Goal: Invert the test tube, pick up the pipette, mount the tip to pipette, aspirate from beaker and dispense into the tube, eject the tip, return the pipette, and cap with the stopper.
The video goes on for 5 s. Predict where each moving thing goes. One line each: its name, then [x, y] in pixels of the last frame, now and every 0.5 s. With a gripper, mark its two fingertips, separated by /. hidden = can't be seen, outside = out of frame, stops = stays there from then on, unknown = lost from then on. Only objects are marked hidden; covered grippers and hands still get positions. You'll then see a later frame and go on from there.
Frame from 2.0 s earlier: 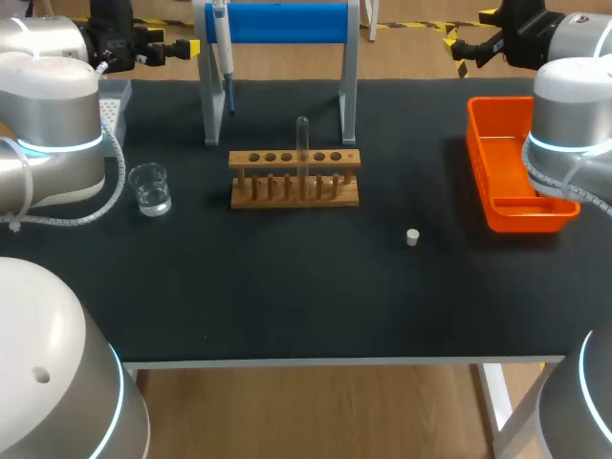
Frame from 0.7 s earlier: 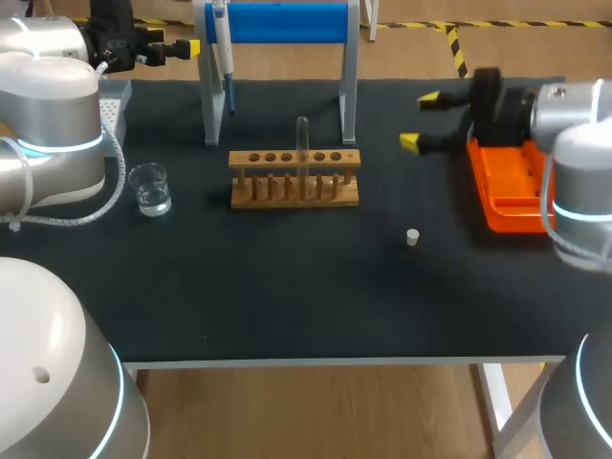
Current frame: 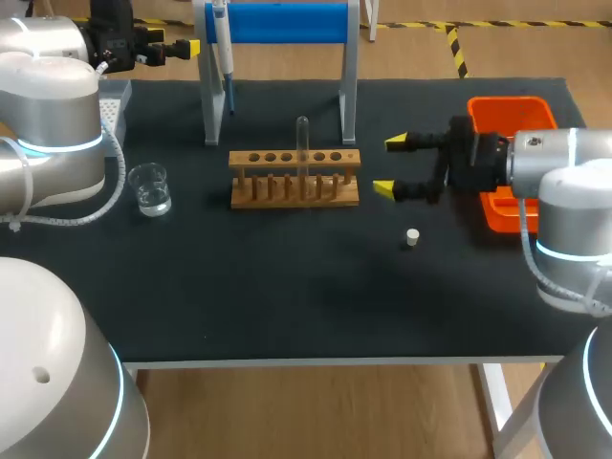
robot's left gripper: [166, 34]/[197, 43] [166, 34]/[197, 43] [199, 75]/[231, 94] [232, 140]/[264, 169] [238, 154]/[270, 184] stops
robot's right gripper: [372, 184]/[382, 148] [372, 191]/[381, 154] [372, 191]/[381, 154] [372, 191]/[381, 154] [372, 191]/[381, 154] [367, 188]/[375, 151] [340, 165]/[341, 130] [316, 152]/[313, 119] [305, 147]/[301, 128] [297, 148]/[293, 132] [292, 149]/[289, 134]

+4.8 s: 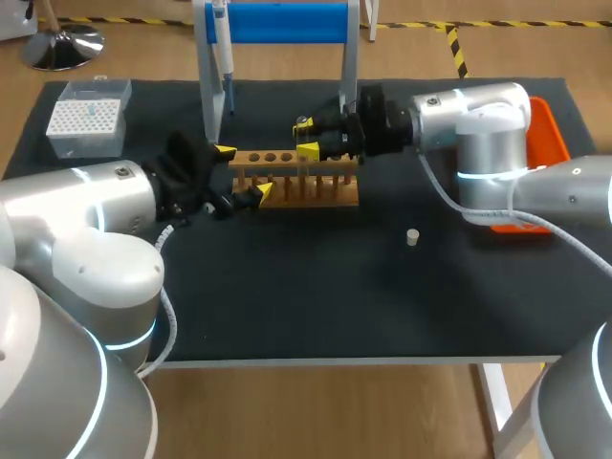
clear glass test tube: [302, 158] [302, 157] [302, 156] [302, 151] [302, 145] [303, 139] [305, 132] [313, 128] [315, 127] [322, 131] [330, 138]
robot's right gripper: [293, 150]/[290, 134] [291, 147]/[289, 135] [290, 142]/[288, 135] [290, 137]/[288, 130] [289, 132]/[288, 125] [291, 123]/[289, 116] [292, 113]/[290, 106] [301, 107]/[300, 99] [303, 108]/[302, 100] [309, 100]/[308, 96] [316, 101]/[315, 103]

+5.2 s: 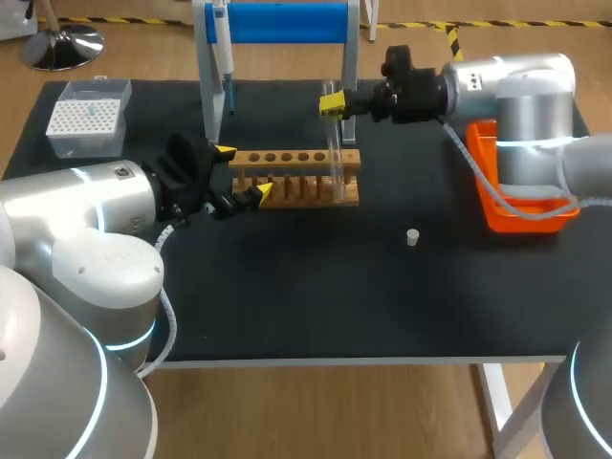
robot's left gripper: [237, 154]/[269, 184] [237, 154]/[269, 184] [237, 154]/[269, 184] [237, 154]/[269, 184] [239, 147]/[270, 180] [256, 131]/[278, 179] [256, 131]/[268, 184] [270, 133]/[273, 182] [284, 144]/[281, 177] [316, 140]/[312, 176] [342, 145]/[337, 181]
robot's right gripper: [317, 104]/[316, 108] [317, 106]/[317, 115] [317, 111]/[317, 119] stops

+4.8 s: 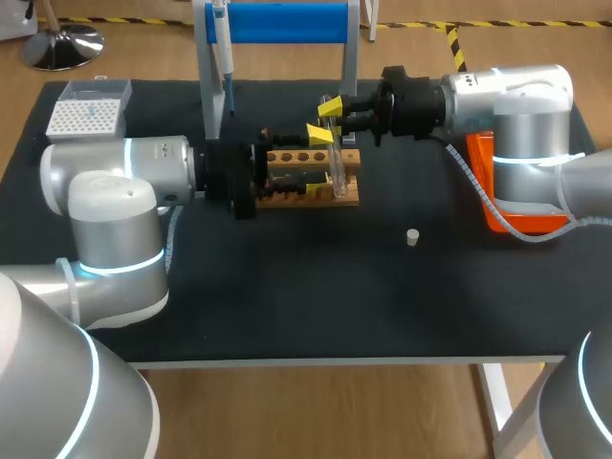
robot's left gripper: [333, 142]/[329, 178] [348, 142]/[342, 177] [350, 150]/[346, 174] [348, 159]/[346, 166] stops
robot's right gripper: [315, 113]/[315, 121] [315, 113]/[315, 121] [315, 113]/[315, 121] [315, 112]/[315, 121] [315, 100]/[315, 133] [325, 104]/[326, 135] [363, 126]/[367, 134] [359, 146]/[370, 132] [357, 161]/[367, 134] [337, 176]/[348, 143] [332, 181]/[346, 149]

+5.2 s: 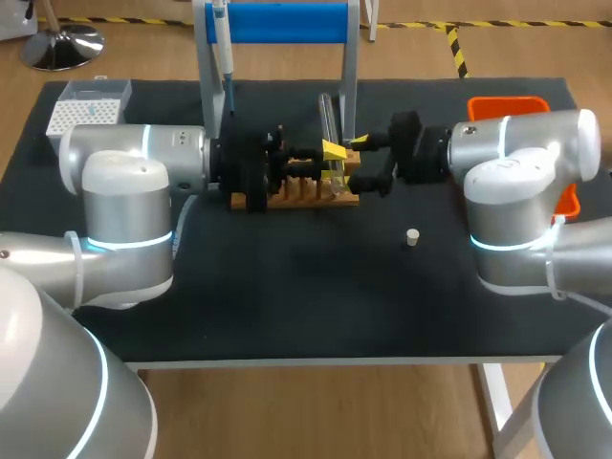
clear glass test tube: [332, 143] [332, 143] [332, 143] [316, 127] [312, 104] [314, 100] [313, 102] [311, 106] [310, 108] [306, 109] [305, 110]
robot's left gripper: [346, 158]/[345, 166] [346, 158]/[345, 166] [346, 158]/[345, 166] [330, 131]/[330, 142] [321, 93]/[323, 106] [323, 95]/[326, 107] [318, 84]/[319, 94] [322, 85]/[323, 94] [320, 88]/[322, 96] [316, 84]/[318, 92] [315, 86]/[316, 93]

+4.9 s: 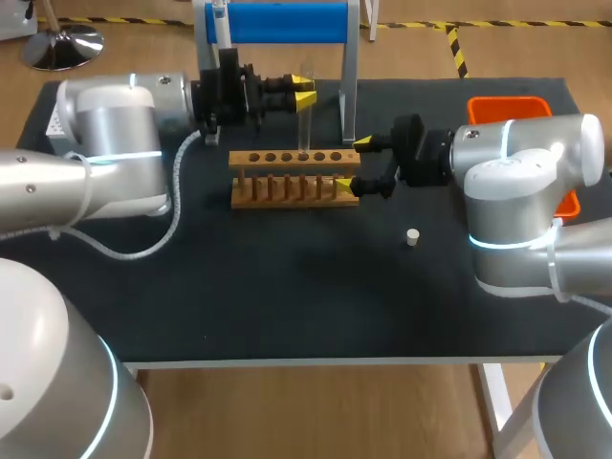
clear glass test tube: [305, 109] [304, 113] [303, 117] [302, 120] [301, 124] [303, 130] [303, 135] [303, 140] stops
robot's left gripper: [315, 85]/[317, 92] [313, 90]/[315, 97] [312, 94]/[314, 101] [310, 99]/[312, 106] [310, 104]/[312, 111] [312, 110]/[314, 117] [311, 115]/[313, 122] [309, 121]/[312, 128] [308, 125]/[311, 135] [282, 112]/[294, 142] [211, 130]/[232, 160]

